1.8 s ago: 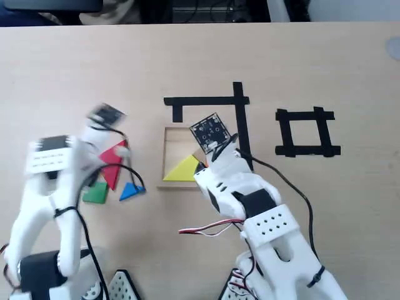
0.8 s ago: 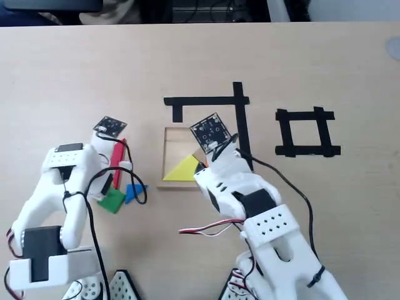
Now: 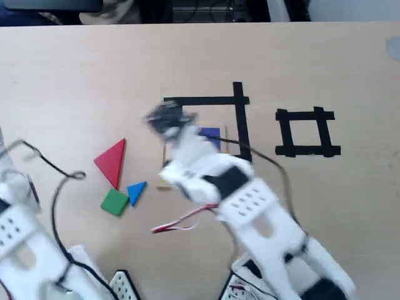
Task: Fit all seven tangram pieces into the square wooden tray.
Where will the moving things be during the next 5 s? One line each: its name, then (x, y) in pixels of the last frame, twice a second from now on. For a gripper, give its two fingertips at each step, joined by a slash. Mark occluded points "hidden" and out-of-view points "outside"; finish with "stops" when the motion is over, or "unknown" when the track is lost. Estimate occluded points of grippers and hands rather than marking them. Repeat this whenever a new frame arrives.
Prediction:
green square piece: (115, 202) (115, 202) (115, 202) (116, 203) (116, 211) (115, 212) (119, 200) (119, 198) (113, 202) stops
right gripper: (182, 169)/(189, 164) (127, 193)/(134, 182) (113, 202)/(122, 187) (113, 202)/(122, 189) (112, 210)/(121, 196) (111, 211)/(120, 197) (115, 201)/(124, 187) (115, 200)/(123, 186) (115, 200)/(123, 184) (111, 196)/(119, 180) (111, 207)/(116, 189)

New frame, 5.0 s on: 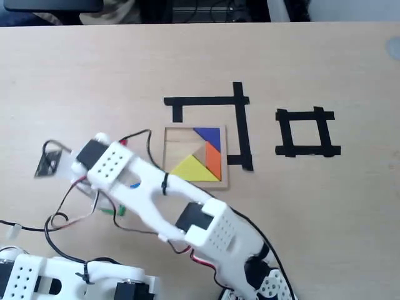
green square piece: (114, 204) hidden hidden (115, 186) (118, 182) (118, 181) (118, 181) (118, 181) (118, 182) (117, 184) (116, 186)
right gripper: (111, 207)/(116, 189) (117, 209)/(121, 190) (115, 195)/(120, 176) (107, 194)/(114, 174) (104, 197)/(110, 174) (107, 196)/(112, 172) (107, 196)/(112, 172) (105, 196)/(110, 173) (104, 197)/(110, 173) stops

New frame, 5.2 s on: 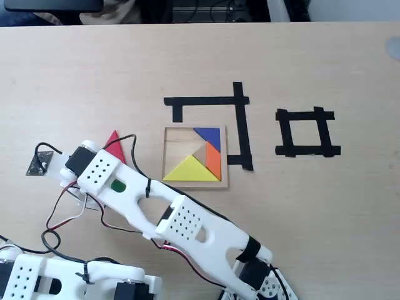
green square piece: (116, 186) (116, 188) (112, 196) (112, 196) (112, 187) (123, 162) (145, 136) (165, 126) (178, 121) (185, 131) (187, 136)
right gripper: (104, 200)/(110, 176) (107, 201)/(112, 178) (109, 204)/(115, 186) (109, 204)/(115, 186) (108, 196)/(115, 177) (116, 169)/(128, 153) (136, 141)/(152, 128) (156, 130)/(173, 120) (168, 124)/(186, 114) (176, 133)/(194, 124) (178, 139)/(196, 129)

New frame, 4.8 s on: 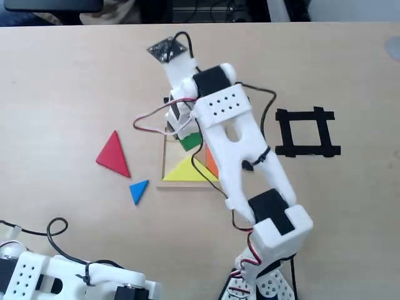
green square piece: (190, 138) (182, 133) (185, 140) (187, 142) (189, 142) (193, 138) (194, 134) (195, 137) hidden (191, 137) (195, 139)
right gripper: (181, 141)/(199, 131) (174, 137)/(191, 127) (176, 143)/(193, 133) (179, 147)/(195, 135) (181, 147)/(196, 135) (184, 143)/(200, 131) (185, 139)/(201, 128) (183, 143)/(200, 133) (173, 148)/(190, 136) (176, 144)/(192, 133) (181, 141)/(192, 133)

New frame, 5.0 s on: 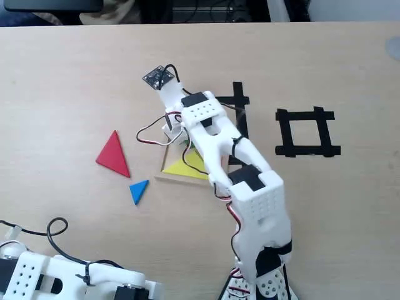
square wooden tangram tray: (195, 153) (195, 153) (195, 153) (195, 153) (195, 153) (196, 153) (196, 154) (197, 155) (197, 157) (198, 160) (198, 161)
right gripper: (181, 141)/(192, 133) (185, 144)/(193, 137) (186, 148)/(193, 141) (183, 153)/(190, 147) (185, 151)/(191, 146) (187, 144)/(194, 139) (189, 136)/(196, 132) (191, 130)/(197, 126) (192, 127)/(198, 124) (183, 124)/(189, 121) (164, 159)/(169, 154)

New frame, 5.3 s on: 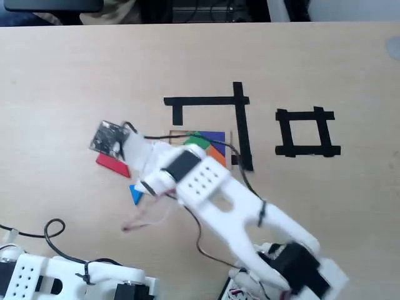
right gripper: (151, 186)/(156, 180) (151, 193)/(156, 186) (144, 196)/(147, 186) (134, 211)/(138, 196) (134, 209)/(139, 193) (146, 202)/(152, 187) (139, 195)/(149, 180) (135, 195)/(145, 180) (133, 196)/(144, 182) stops

